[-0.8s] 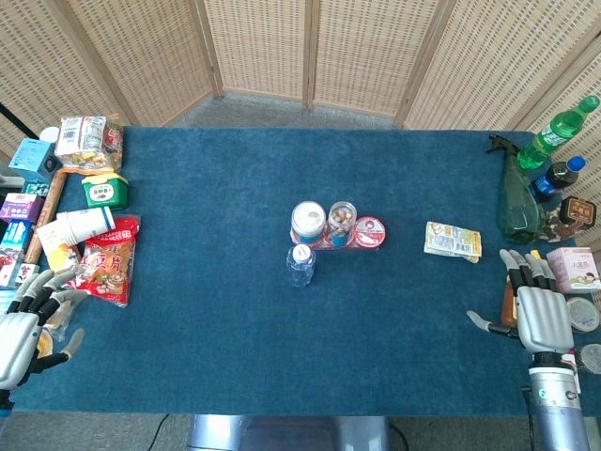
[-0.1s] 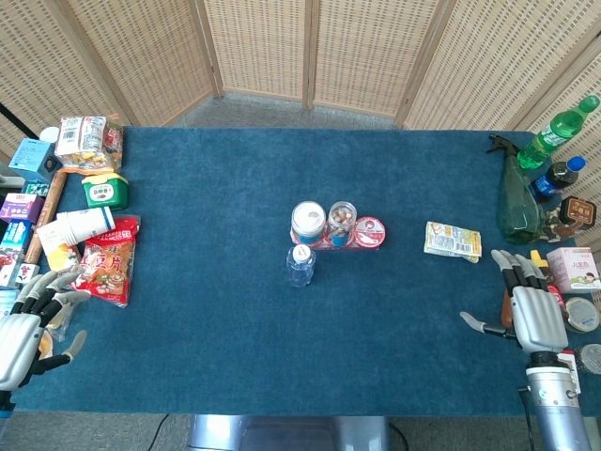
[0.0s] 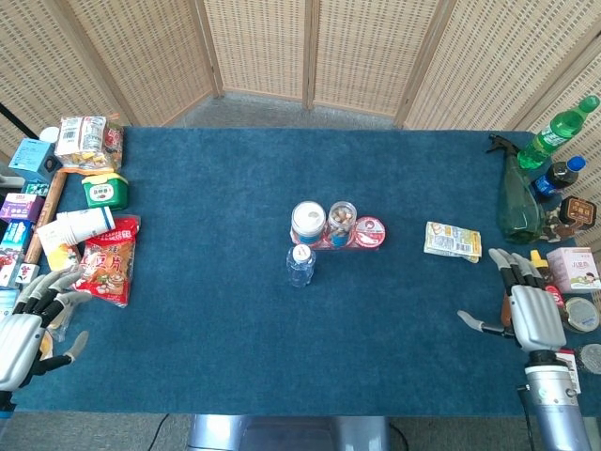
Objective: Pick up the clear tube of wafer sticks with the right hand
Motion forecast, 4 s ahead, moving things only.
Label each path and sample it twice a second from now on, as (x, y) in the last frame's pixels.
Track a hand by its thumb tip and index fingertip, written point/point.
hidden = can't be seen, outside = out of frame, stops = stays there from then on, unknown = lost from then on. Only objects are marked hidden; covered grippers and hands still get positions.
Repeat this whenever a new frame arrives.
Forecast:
clear tube of wafer sticks: (341, 224) (341, 224) (341, 224) (341, 224) (341, 224) (341, 224) (339, 224) (360, 227) (377, 216)
left robot hand: (86, 333)/(91, 296) (95, 335)/(102, 299) (93, 337)/(101, 300) (91, 339)/(98, 302) (86, 339)/(93, 303) (78, 341)/(85, 303) (68, 343)/(74, 306) (68, 342)/(73, 304) (84, 342)/(90, 305)
right robot hand: (458, 312)/(490, 250) (426, 302)/(450, 234) (392, 278)/(406, 210) (370, 261)/(380, 195) (353, 253)/(360, 190) (338, 252)/(342, 191) (325, 249)/(330, 189) (336, 234)/(345, 214) (351, 223)/(361, 205)

